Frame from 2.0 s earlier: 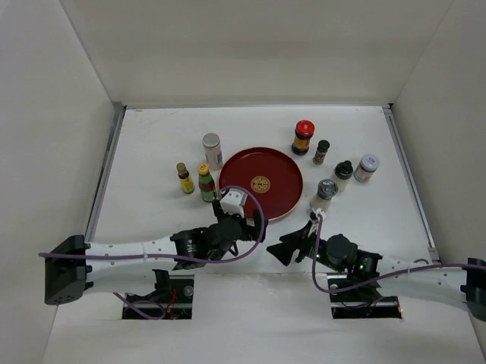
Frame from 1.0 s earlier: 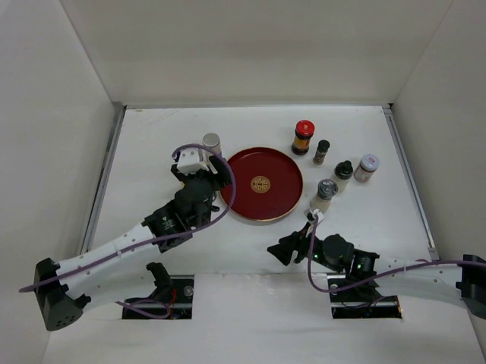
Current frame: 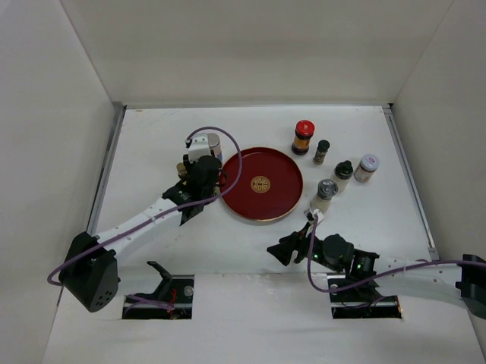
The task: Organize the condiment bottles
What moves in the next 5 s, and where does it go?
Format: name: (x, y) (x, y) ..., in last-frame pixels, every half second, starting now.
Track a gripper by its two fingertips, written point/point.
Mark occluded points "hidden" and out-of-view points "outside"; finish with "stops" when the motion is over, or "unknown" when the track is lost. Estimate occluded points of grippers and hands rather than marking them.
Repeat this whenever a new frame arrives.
tall white shaker with silver lid: (213, 152) hidden (213, 152) (213, 152) (213, 152) (213, 152) (213, 152) hidden (232, 152) (235, 160) (235, 160)
robot's left gripper: (200, 166)/(209, 164) (210, 151)/(221, 151) (240, 132)/(249, 132) (249, 129)/(258, 130) (240, 122)/(264, 123) (202, 125)/(227, 120) (198, 140)/(219, 137) (202, 140)/(218, 138) (220, 137)/(238, 136) (227, 147)/(243, 147) (212, 142)/(238, 140)

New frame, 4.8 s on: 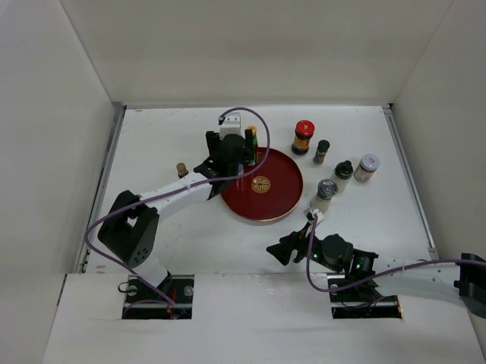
small yellow-label bottle: (185, 178) hidden hidden hidden (233, 183) stops
robot's left gripper: (222, 144)/(246, 143) (176, 145)/(201, 138) (169, 167)/(188, 162) (178, 166)/(186, 164) (203, 164)/(212, 163) (232, 168)/(241, 168) (227, 166)/(246, 166) (190, 152)/(220, 144) (173, 159)/(200, 146) (182, 166)/(188, 162) (178, 172)/(193, 163)
robot's right gripper: (266, 248)/(279, 240) (266, 248)/(279, 239) (266, 248)/(279, 239) (266, 247)/(278, 239) (267, 247)/(279, 239) (266, 247)/(279, 239) (272, 243)/(273, 242) (262, 200)/(262, 200) (288, 129)/(314, 132) (296, 124)/(320, 125) (291, 131)/(314, 131)

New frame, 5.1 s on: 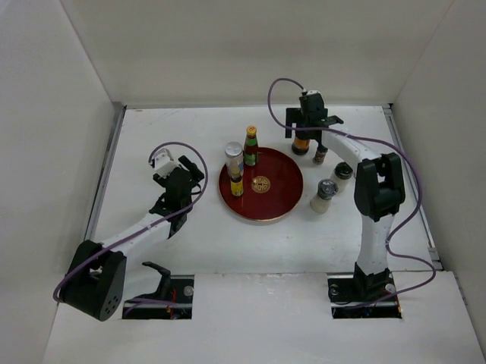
red-lidded sauce jar: (303, 137) (303, 136) (271, 159) (258, 169) stops
glass grinder with grey top: (323, 196) (323, 196) (323, 196) (323, 196) (323, 196) (323, 196) (323, 196) (306, 190) (267, 197) (260, 199) (260, 199)
robot's left gripper: (178, 173)/(193, 164) (178, 173)/(194, 164) (181, 177)/(200, 166) (184, 174)/(203, 164) stops
robot's right gripper: (291, 133)/(314, 134) (295, 133)/(314, 133) (265, 153)/(284, 149) (250, 168)/(268, 163) (254, 154)/(278, 149) (316, 181)/(344, 185) (315, 186)/(340, 190) (308, 176)/(328, 177) (254, 182)/(273, 179) (242, 184)/(268, 179) (327, 157)/(353, 166)

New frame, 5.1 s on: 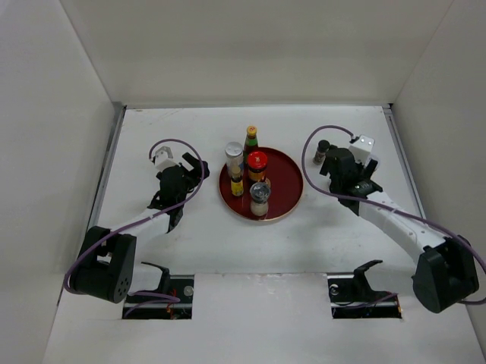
white bottle with black spout cap: hidden (340, 176) (324, 169) (288, 157) (275, 158) stops
small black-capped spice jar: (321, 152) (321, 152) (321, 152) hidden (321, 152) (321, 152) (321, 152) hidden hidden hidden (274, 177)
robot's right gripper: (333, 164)/(359, 174) (334, 163)/(354, 171) (330, 158)/(347, 165) (279, 142)/(296, 145) (268, 142)/(290, 145) (316, 128)/(338, 137) (316, 147)/(328, 150) (302, 152)/(314, 154) (270, 175)/(282, 174) (271, 167)/(291, 168) (351, 149)/(374, 163)

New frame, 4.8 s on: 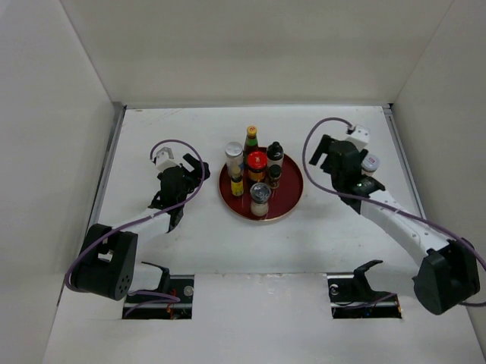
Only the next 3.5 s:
short jar with white lid: (366, 168) (366, 168) (366, 168) (312, 168) (294, 179) stops
robot's right gripper: (318, 151)/(342, 160) (367, 153)/(388, 168) (361, 160)/(376, 170) (305, 156)/(323, 161) (286, 174)/(305, 176) (284, 168)/(308, 172) (315, 158)/(337, 170) (320, 166)/(340, 179)

